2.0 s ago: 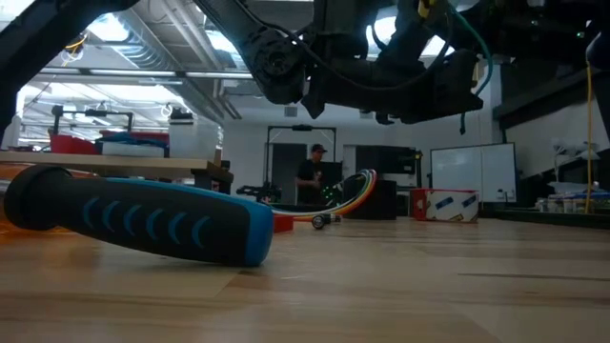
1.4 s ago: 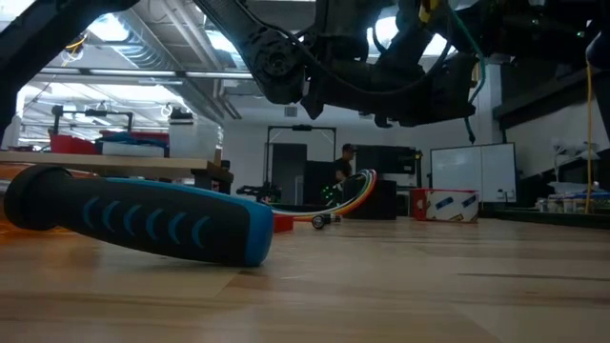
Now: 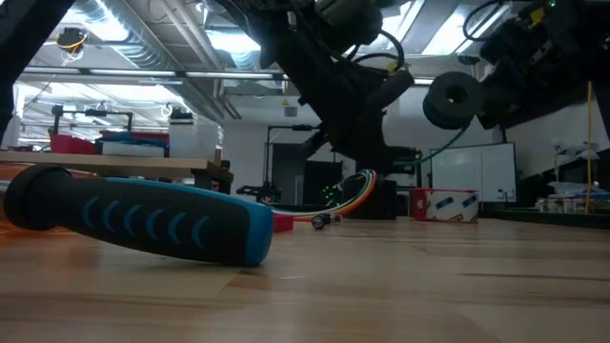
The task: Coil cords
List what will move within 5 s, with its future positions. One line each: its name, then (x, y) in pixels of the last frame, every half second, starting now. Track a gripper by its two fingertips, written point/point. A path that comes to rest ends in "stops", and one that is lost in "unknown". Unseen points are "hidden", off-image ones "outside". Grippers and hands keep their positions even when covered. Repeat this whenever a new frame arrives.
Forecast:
green cord spool: (453, 100) (465, 123) (464, 140) (448, 139) (420, 127) (389, 114) (387, 91) (397, 81) (421, 78) (451, 51) (478, 22)
robot's left gripper: (388, 173)/(388, 173) (368, 182)/(368, 182) (393, 125)/(393, 125) (420, 92)/(420, 92) (430, 77)/(430, 77) (426, 85)/(426, 85) (414, 101)/(414, 101) (409, 113)/(409, 113) (394, 112)/(394, 112) (412, 78)/(412, 78) (435, 31)/(436, 32)
robot's right gripper: (455, 101)/(455, 101) (465, 122)/(464, 122) (469, 142)/(469, 142) (454, 135)/(454, 135) (423, 126)/(423, 126) (398, 118)/(398, 118) (393, 93)/(393, 93) (400, 78)/(400, 78) (421, 87)/(421, 87) (453, 65)/(453, 65) (488, 45)/(487, 45)

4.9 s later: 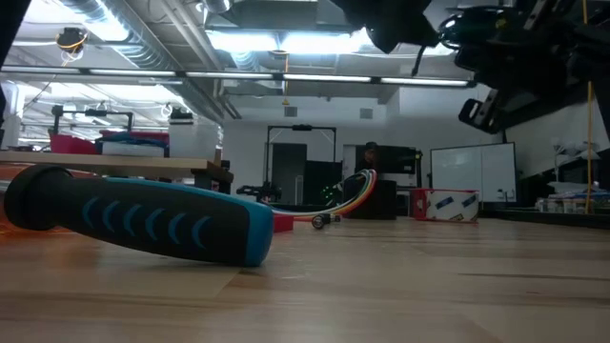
green cord spool: (474, 28) (489, 9) (492, 8) (490, 10) (488, 9) (487, 7) (470, 17) (442, 34) (415, 51) (405, 46) hidden
robot's left gripper: (430, 42)/(430, 43) (445, 12)/(446, 13) (454, 17)/(455, 18) (454, 20)/(455, 22) (447, 24)/(448, 25) (443, 24)/(447, 26) (443, 32)/(446, 44) (449, 21)/(454, 30) (464, 12)/(479, 6) (458, 53)/(471, 39) (452, 55)/(463, 41)
robot's right gripper: (481, 49)/(480, 49) (504, 35)/(504, 35) (510, 31)/(510, 32) (511, 31)/(511, 31) (509, 30)/(509, 31) (508, 24)/(508, 25) (510, 22)/(510, 22) (507, 23)/(507, 23) (418, 70)/(418, 70) (411, 51)/(411, 52) (414, 28)/(414, 28)

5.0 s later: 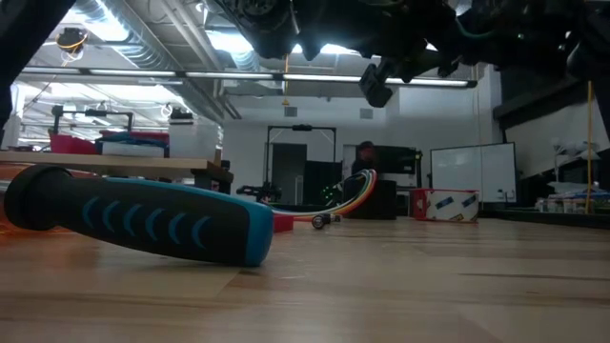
green cord spool: hidden hidden hidden hidden hidden (467, 6) (478, 4) (491, 3) (500, 2) stops
robot's left gripper: (452, 55)/(463, 41) (458, 41)/(469, 26) (458, 42)/(469, 27) (468, 35)/(469, 34) (457, 46)/(457, 45) (452, 36)/(452, 36) (455, 34)/(455, 33) (458, 29)/(459, 29) (466, 25)/(467, 25) stops
robot's right gripper: (414, 28)/(414, 28) (412, 23)/(411, 23) (409, 10)/(409, 10) (408, 12)/(407, 12) (419, 23)/(419, 23) (453, 23)/(452, 23) (464, 36)/(464, 36) (479, 27)/(479, 27) (483, 24)/(483, 25) (485, 28)/(484, 29) (484, 29)/(484, 29)

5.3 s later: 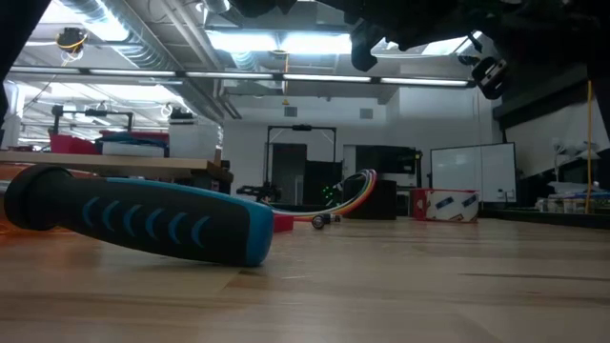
green cord spool: (503, 2) (504, 3) (505, 4) (500, 2) (496, 1) hidden (263, 27) (212, 104) (185, 168) (164, 192) hidden
robot's left gripper: (465, 28)/(466, 27) (464, 31)/(466, 30) (455, 32)/(475, 19) (473, 15)/(474, 15) (471, 0)/(471, 0) outside (266, 12)/(266, 12) (187, 110)/(187, 110) (160, 172)/(160, 172) (149, 211)/(149, 211) (140, 232)/(141, 232)
robot's right gripper: (485, 30)/(484, 30) (486, 32)/(485, 32) (488, 32)/(487, 32) (487, 30)/(487, 31) (503, 12)/(487, 30) outside/(493, 20) outside/(494, 20) outside/(494, 20) outside/(494, 20) outside/(494, 21) (515, 5)/(495, 26)

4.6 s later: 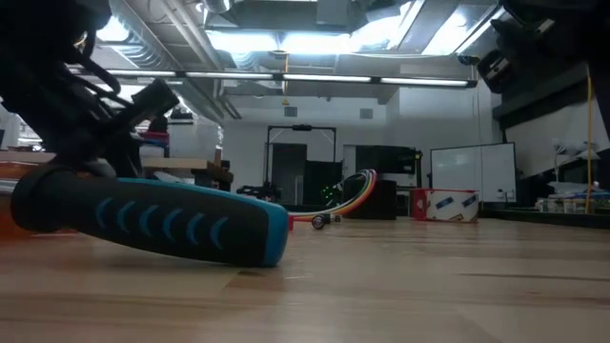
robot's left gripper: (150, 216)/(150, 216) (138, 234)/(141, 232) (124, 239)/(144, 228) (76, 224)/(94, 216) (52, 204)/(70, 195) (145, 65)/(149, 52) (155, 29)/(158, 24) (154, 29)/(156, 26) outside outside outside
robot's right gripper: (514, 1)/(494, 23) (515, 5)/(495, 26) (515, 5)/(495, 26) (515, 5)/(495, 26) (514, 3)/(494, 24) outside outside outside outside outside outside

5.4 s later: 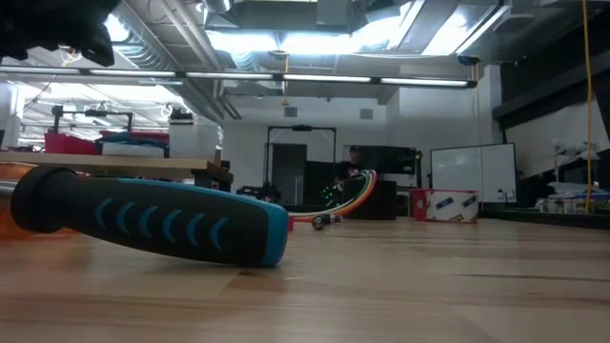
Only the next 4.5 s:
robot's left gripper: outside (159, 38)/(155, 33) (166, 83)/(163, 78) (162, 83)/(158, 77) stops
robot's right gripper: outside outside outside outside outside (522, 3)/(505, 19) (504, 46)/(489, 59) (479, 84)/(471, 94) (470, 101)/(466, 109) (470, 101)/(466, 109)

